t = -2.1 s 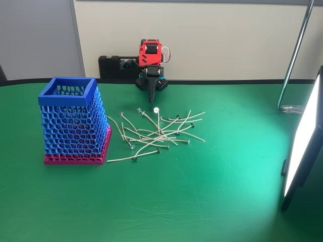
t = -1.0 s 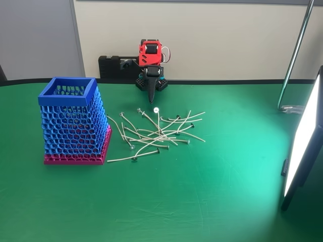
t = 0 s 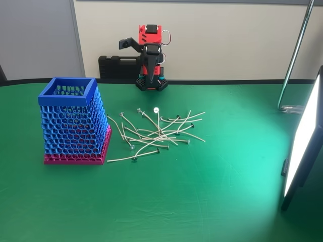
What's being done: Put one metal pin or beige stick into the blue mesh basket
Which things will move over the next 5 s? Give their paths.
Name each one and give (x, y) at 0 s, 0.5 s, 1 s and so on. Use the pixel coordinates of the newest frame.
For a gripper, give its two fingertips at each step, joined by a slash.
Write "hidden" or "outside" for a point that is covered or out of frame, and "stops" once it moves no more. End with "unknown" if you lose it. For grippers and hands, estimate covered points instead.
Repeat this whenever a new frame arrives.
gripper: (151, 83)/(151, 83) (149, 73)/(149, 73) (140, 76)/(140, 76) (123, 78)/(123, 78) (114, 87)/(114, 87) (111, 97)/(111, 97) (117, 103)/(120, 105) (121, 107)/(124, 109) (119, 109)/(122, 111) (118, 112)/(121, 114) (119, 114)/(121, 116)

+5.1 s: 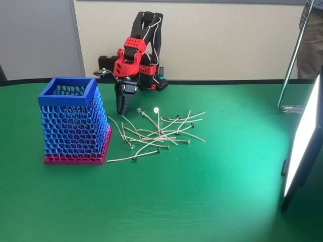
beige wick with metal tab: (131, 125) (132, 123) (132, 121) (130, 112) (127, 96) (115, 69) (88, 53) (63, 51) (58, 59) (64, 83) (79, 131)
beige wick with metal tab: (143, 136) (144, 136) (146, 133) (144, 129) (137, 147) (138, 152) stops
gripper: (119, 114)/(121, 116) (119, 114)/(119, 114) (119, 111)/(119, 111) (117, 103)/(117, 103) (115, 91)/(115, 91) (104, 69)/(104, 69) (87, 56)/(87, 56) (63, 55)/(63, 55) (59, 67)/(59, 67) (60, 70)/(60, 70) (51, 62)/(46, 48)

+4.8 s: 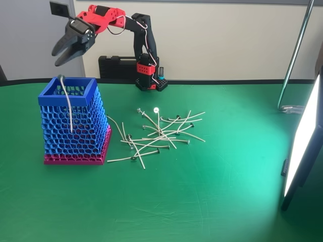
beige wick with metal tab: (69, 102) (95, 174) (100, 189) stops
gripper: (54, 65)/(50, 54) (50, 62)/(46, 50) (64, 57)/(64, 57) (115, 58)/(115, 58) (144, 79)/(144, 79) (150, 98)/(150, 98) (152, 104)/(152, 104) stops

